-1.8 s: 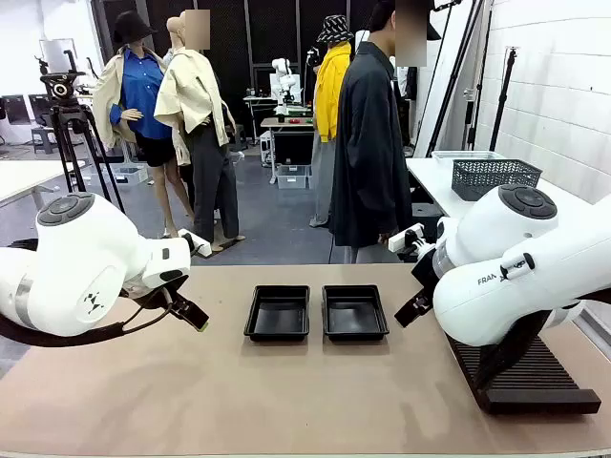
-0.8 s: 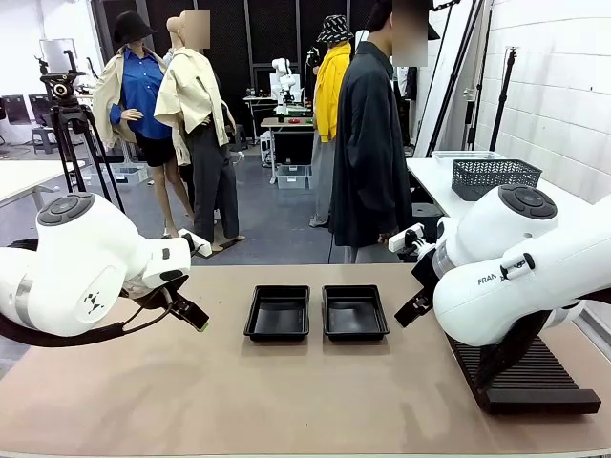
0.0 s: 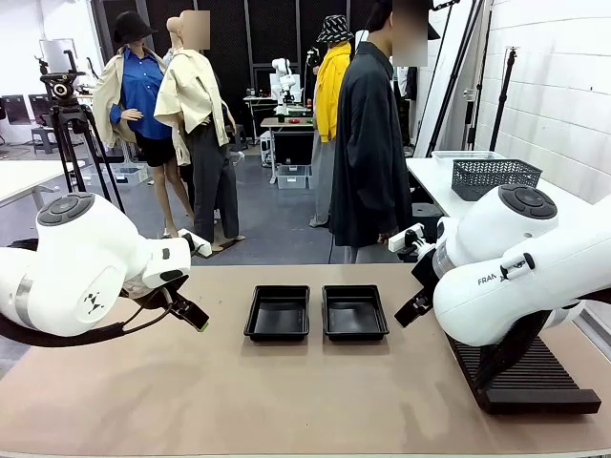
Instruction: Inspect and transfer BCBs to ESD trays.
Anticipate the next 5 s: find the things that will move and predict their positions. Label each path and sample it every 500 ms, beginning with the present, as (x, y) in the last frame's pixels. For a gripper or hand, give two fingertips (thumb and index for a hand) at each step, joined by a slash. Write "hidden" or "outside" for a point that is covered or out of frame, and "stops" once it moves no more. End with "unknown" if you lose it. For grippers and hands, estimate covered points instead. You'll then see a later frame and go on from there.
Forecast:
green circuit board: hidden hidden hidden hidden hidden (501, 151) (498, 125) (495, 105) (491, 108) stops
hand on the right: (392, 239)/(388, 245) (397, 237)/(392, 243) (423, 207)/(419, 217) (453, 195)/(453, 203) (483, 183)/(487, 189) (499, 160)/(502, 165) (499, 126)/(502, 131) (497, 111)/(502, 115) (492, 112)/(497, 116) (489, 112)/(495, 115) (486, 111)/(492, 115)
robot's left gripper: (202, 327)/(172, 308) (205, 315)/(176, 299) (169, 277)/(146, 276) (145, 249)/(131, 267) (77, 226)/(75, 256) (37, 236)/(44, 268) (29, 244)/(39, 274) stops
robot's right gripper: (430, 302)/(401, 323) (453, 294)/(421, 312) (457, 263)/(426, 263) (478, 260)/(463, 239) (535, 268)/(541, 238) (560, 270)/(572, 238) (556, 267)/(568, 235) stops

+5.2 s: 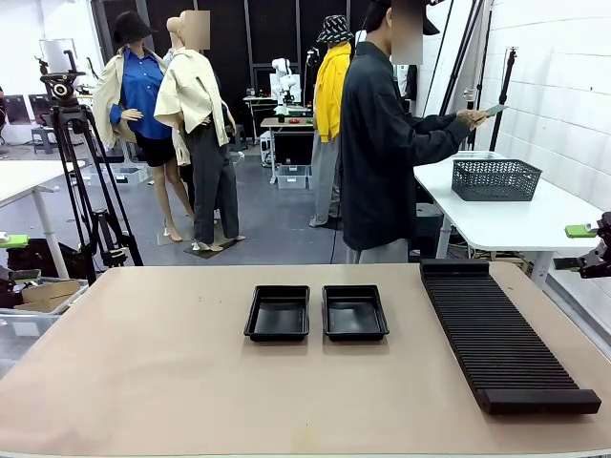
green circuit board: (494, 111) (488, 108) (444, 140) (449, 193) (468, 250) (485, 297) (489, 304) stops
hand on the right: (484, 112)/(490, 115) (482, 112)/(489, 115) (442, 133)/(446, 138) (443, 185)/(450, 189) (457, 243)/(469, 246) (471, 291)/(486, 293) (478, 291)/(493, 295) (481, 281)/(491, 287) (447, 216)/(446, 224) (380, 254)/(374, 260) (413, 251)/(408, 257)
hand on the left: (472, 111)/(480, 113) (468, 113)/(477, 115) (436, 154)/(437, 161) outside outside outside outside outside outside outside outside

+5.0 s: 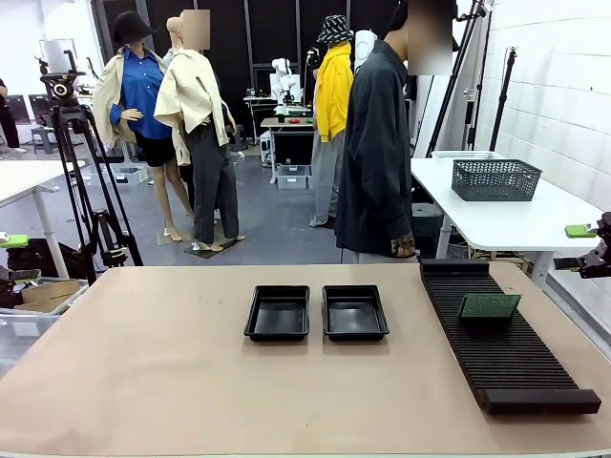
green circuit board: hidden hidden hidden hidden hidden hidden hidden hidden (499, 112) (504, 103) (508, 99)
hand on the right: (413, 251)/(408, 257) (438, 228)/(433, 239) (456, 198)/(452, 207) (424, 206)/(418, 216) (421, 208)/(414, 217) (475, 151)/(474, 159) (495, 177)/(501, 182) (500, 165)/(507, 171) (502, 121)/(507, 128) (501, 105)/(506, 111) (504, 103)/(510, 110)
robot's right gripper: (554, 265)/(566, 234) (554, 265)/(566, 234) (554, 265)/(566, 234) (554, 265)/(566, 234) (554, 265)/(566, 234) (554, 265)/(566, 234) (552, 262)/(562, 232) (517, 235)/(516, 214) (498, 238)/(489, 233) (501, 241)/(496, 254) (499, 255)/(504, 277)

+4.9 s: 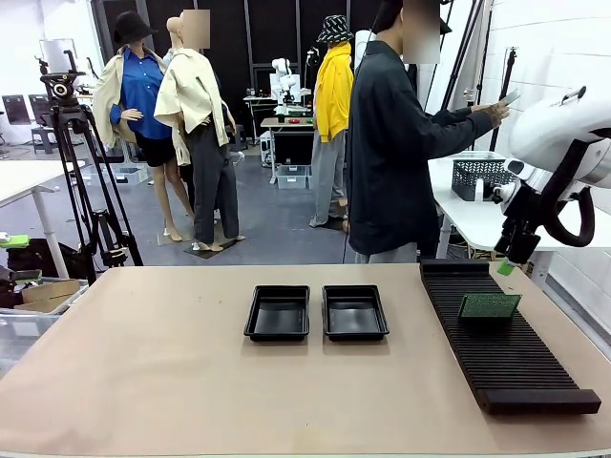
green circuit board: (508, 99) (507, 100) (505, 100) (500, 101) (492, 104) (464, 136) (429, 218) (451, 248) (473, 278) (478, 287) (478, 287)
hand on the right: (504, 103)/(510, 110) (503, 104)/(509, 110) (501, 104)/(507, 109) (495, 106)/(501, 112) (486, 109)/(491, 115) (460, 132)/(465, 137) (419, 208)/(428, 212) (439, 240)/(451, 243) (459, 272)/(474, 274) (466, 280)/(484, 286) (481, 191)/(496, 189)
hand on the left: (491, 104)/(497, 105) (491, 102)/(499, 103) (490, 100)/(499, 101) (483, 106)/(491, 107) (476, 110)/(484, 112) outside (425, 191)/(424, 199) (424, 194)/(423, 203) (423, 198)/(423, 207) outside (422, 203)/(417, 215)
robot's right gripper: (499, 253)/(502, 273) (501, 259)/(514, 285) (497, 265)/(512, 292) (489, 275)/(502, 302) (485, 283)/(497, 310) (486, 283)/(497, 308) (487, 292)/(494, 306) (506, 283)/(514, 294) (564, 249)/(577, 265) (574, 264)/(580, 282) (578, 260)/(584, 278)

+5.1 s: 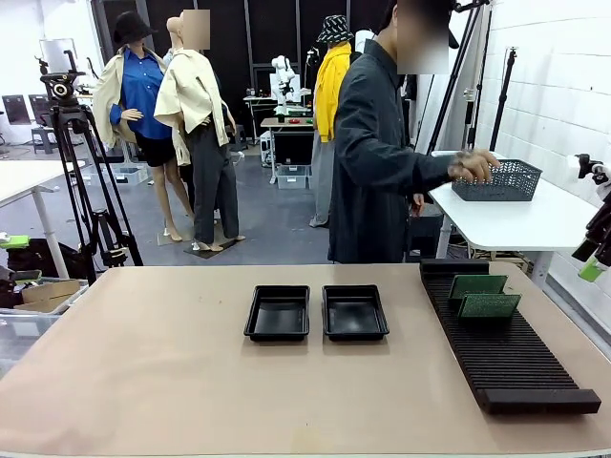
hand on the right: (485, 169)/(499, 165) (406, 239)/(401, 248) (378, 239)/(372, 246) (394, 233)/(388, 239) (411, 228)/(406, 235) (411, 228)/(405, 234) (411, 227)/(405, 234) (428, 217)/(424, 223) (456, 200)/(457, 206) (484, 183)/(490, 189) (501, 161)/(508, 166)
robot's right gripper: (578, 260)/(584, 278) (578, 260)/(584, 278) (578, 260)/(584, 278) (578, 260)/(584, 278) (571, 259)/(577, 276) (548, 248)/(553, 268) (513, 250)/(521, 273) (490, 255)/(503, 283) (481, 280)/(495, 305) (485, 295)/(499, 318) (487, 289)/(500, 312)

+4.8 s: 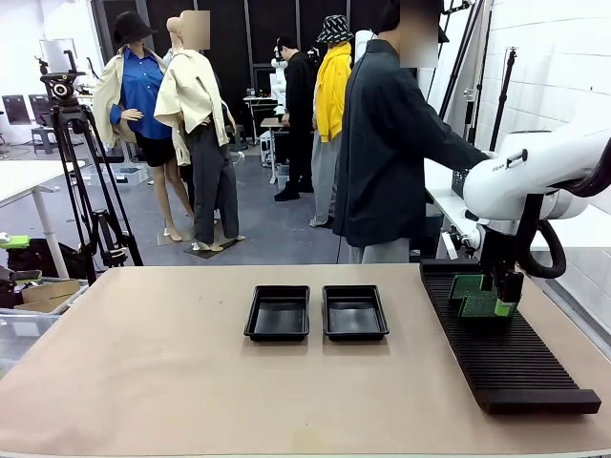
green circuit board: (490, 305) (490, 305) (490, 305) (489, 304) (488, 304) (488, 303) (494, 292) (503, 275) (509, 265) (491, 266) (458, 262)
hand on the right: (497, 175)/(504, 179) (507, 141)/(513, 147) (516, 123)/(519, 130) (513, 120)/(518, 127) (510, 117)/(517, 124) (508, 118)/(516, 124) (506, 119)/(514, 124) (504, 119)/(511, 124) (503, 118)/(510, 124) (504, 119)/(511, 125) (503, 115)/(509, 120)
robot's right gripper: (487, 291)/(500, 314) (488, 289)/(501, 312) (488, 288)/(500, 311) (486, 295)/(491, 307) (487, 300)/(487, 301) (487, 300)/(487, 301) (494, 287)/(494, 287) (503, 262)/(504, 263) (508, 260)/(508, 260) (489, 259)/(488, 259) (459, 257)/(458, 257)

